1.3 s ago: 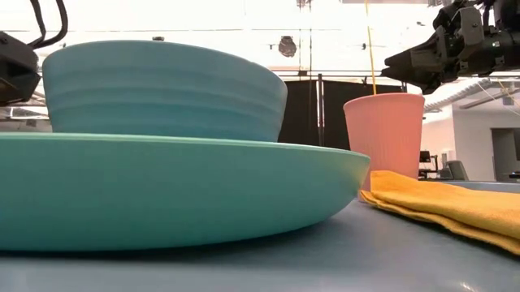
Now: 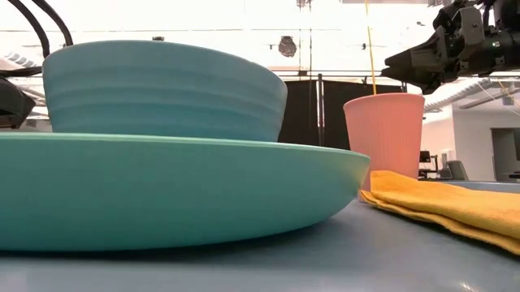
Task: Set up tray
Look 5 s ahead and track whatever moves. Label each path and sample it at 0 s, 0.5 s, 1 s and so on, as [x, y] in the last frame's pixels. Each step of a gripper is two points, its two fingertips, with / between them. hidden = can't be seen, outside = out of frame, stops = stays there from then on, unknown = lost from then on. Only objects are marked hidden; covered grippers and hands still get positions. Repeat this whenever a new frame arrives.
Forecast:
fork with orange handle: hidden hidden hidden [227, 73] [271, 81] [274, 81] [278, 81] [282, 80] [295, 74] [347, 38] [442, 27]
robot's left gripper: outside outside [128, 28]/[129, 27] [239, 55]/[240, 55] [286, 69]/[286, 69] [290, 67]/[290, 66] [293, 63]/[293, 63] [296, 59]/[297, 58] [304, 46]/[308, 43] [304, 18]/[307, 14] [290, 35]/[292, 32]
robot's right gripper: [386, 62]/[383, 72] [386, 62]/[383, 72] [386, 62]/[383, 72] [372, 48]/[369, 60] [348, 45]/[349, 56] [308, 37]/[311, 48] [296, 42]/[300, 52] [299, 45]/[299, 46] [310, 37]/[310, 37] [331, 8]/[331, 8] outside

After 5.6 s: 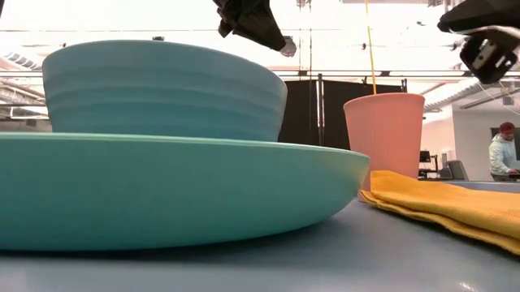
fork with orange handle: [502, 37] [500, 97] [503, 114] [502, 145] [500, 180] [494, 171] [492, 187] [489, 189] stops
robot's left gripper: [284, 40]/[286, 37] [284, 29]/[286, 27] [281, 31]/[284, 29] [282, 30]/[285, 28] [282, 30]/[285, 28] [282, 30]/[285, 28] [282, 30]/[285, 28] [283, 28]/[286, 26] [282, 3]/outside [199, 52]/[203, 51] [181, 121]/[185, 118]
robot's right gripper: [441, 22]/[441, 22] [459, 96]/[459, 96] [469, 111]/[469, 111] [461, 162]/[461, 162] [474, 183]/[473, 184] [474, 155]/[465, 173] [466, 163]/[458, 183] [430, 85]/[421, 112] [397, 36]/[395, 54] [380, 19]/[386, 26] [375, 36]/[384, 38]

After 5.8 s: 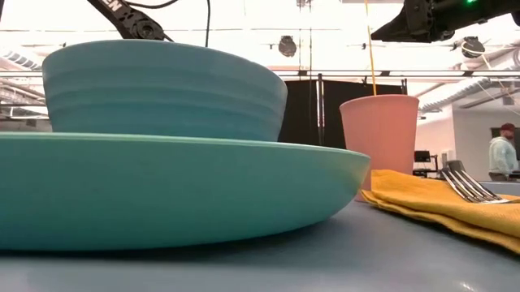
spoon with orange handle: hidden hidden hidden hidden hidden hidden [255, 76] [264, 73] [272, 70] [273, 64] [277, 58]
robot's left gripper: [180, 164]/[188, 160] [173, 178]/[187, 175] [188, 182]/[202, 179] [188, 184]/[194, 184] [189, 177]/[190, 177] [222, 94]/[222, 94] [250, 73]/[250, 73] [262, 76]/[262, 76] [273, 69]/[273, 69] stops
robot's right gripper: [373, 36]/[382, 38] [373, 36]/[382, 38] [373, 36]/[382, 39] [373, 36]/[383, 39] [374, 38]/[383, 40] [364, 29]/[370, 36] [326, 29]/[332, 40] [292, 36]/[299, 47] [287, 44]/[294, 55] [269, 49]/[274, 57] [270, 45]/[270, 45]

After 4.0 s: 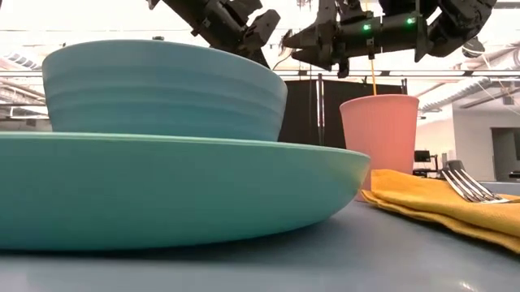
spoon with orange handle: [272, 70] [273, 64] [277, 58] [293, 45] [354, 12] hidden hidden hidden hidden [479, 20] [480, 54]
robot's left gripper: [273, 69]/[273, 69] [273, 69]/[273, 68] [275, 67]/[275, 67] [274, 66]/[278, 65] [267, 64]/[272, 64] [260, 61]/[264, 62] [253, 48]/[257, 48] [251, 47]/[255, 48] stops
robot's right gripper: [287, 44]/[294, 55] [269, 49]/[274, 57] [270, 45]/[270, 45] [285, 25]/[285, 26] outside outside outside [442, 4]/[441, 7] [452, 41]/[451, 43] [451, 68]/[450, 70] [475, 79]/[461, 107]

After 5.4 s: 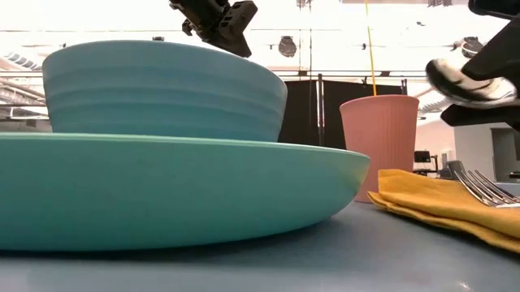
spoon with orange handle: [481, 88] [459, 170] [466, 183] [471, 193] stops
robot's right gripper: [466, 69]/[447, 111] [456, 119]/[446, 147] [453, 137]/[448, 158] [405, 35]/[404, 52] [380, 103]/[386, 105] [388, 152]/[392, 151] [384, 167]/[397, 166] [377, 184]/[392, 184] [385, 191]/[397, 190] [388, 183]/[391, 182] [402, 134]/[405, 134]

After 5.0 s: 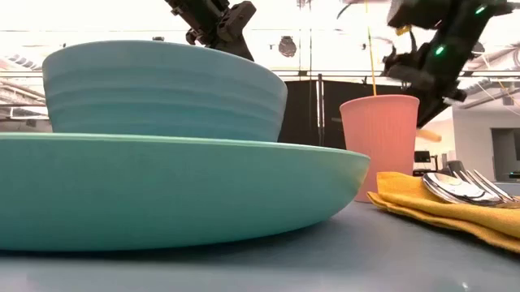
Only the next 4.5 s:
table knife: [390, 127] hidden [418, 8] [475, 81] [490, 139] [476, 146] [478, 145] [476, 140] [468, 131] [463, 125]
robot's right gripper: [402, 134]/[405, 134] [392, 14]/[390, 22] outside outside outside outside outside outside outside outside

